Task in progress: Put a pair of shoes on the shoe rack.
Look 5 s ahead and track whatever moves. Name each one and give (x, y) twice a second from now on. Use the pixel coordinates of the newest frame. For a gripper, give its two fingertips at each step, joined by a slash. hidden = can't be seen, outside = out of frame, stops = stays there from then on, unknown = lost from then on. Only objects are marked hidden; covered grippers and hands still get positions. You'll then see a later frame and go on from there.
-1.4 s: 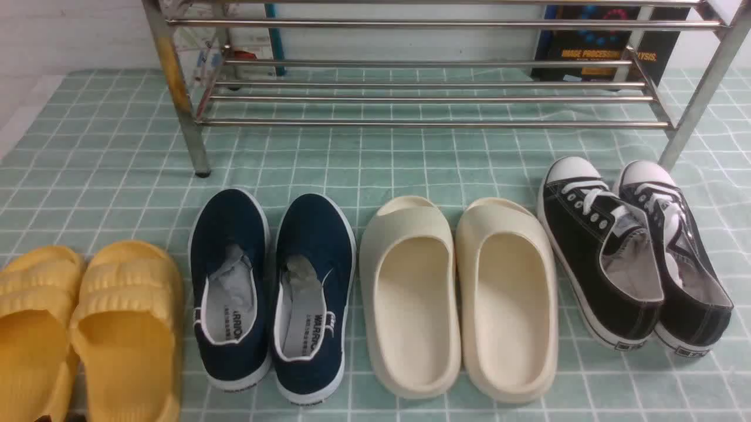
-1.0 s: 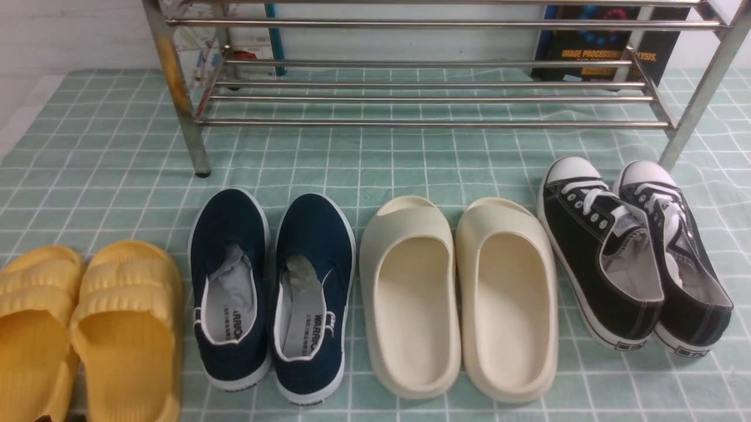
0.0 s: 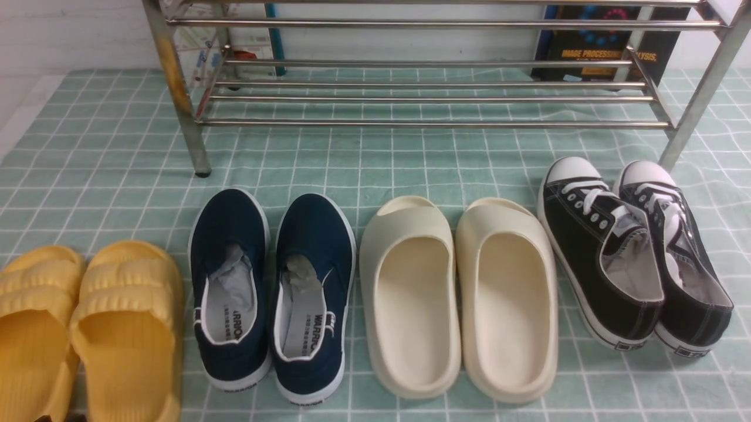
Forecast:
black canvas sneaker: (601, 253) (601, 253) (601, 253) (601, 253) (608, 247) (619, 226) (601, 158) (550, 98) (537, 90) stops
robot's right gripper: outside outside outside (617, 267)/(630, 262) (581, 290)/(597, 284) (610, 247)/(612, 247) (582, 184)/(584, 184) (524, 124)/(526, 124) (522, 110)/(525, 109) (516, 87)/(560, 80) (638, 197)/(694, 182)

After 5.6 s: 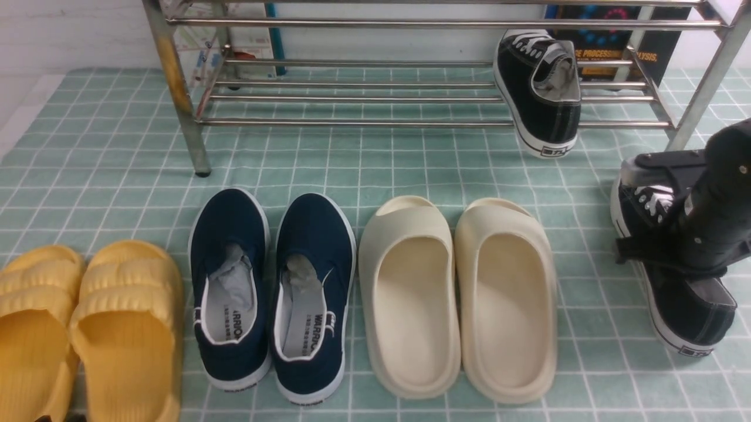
black canvas sneaker: (672, 258) (674, 217) (642, 127) (617, 102) (617, 97) stops
robot's right gripper: (657, 287)/(671, 286) (669, 221)/(672, 220) (622, 130)/(625, 129) (598, 108)/(600, 107) (590, 102)/(602, 98) (588, 111)/(626, 101) (704, 93)/(704, 93) outside outside outside outside

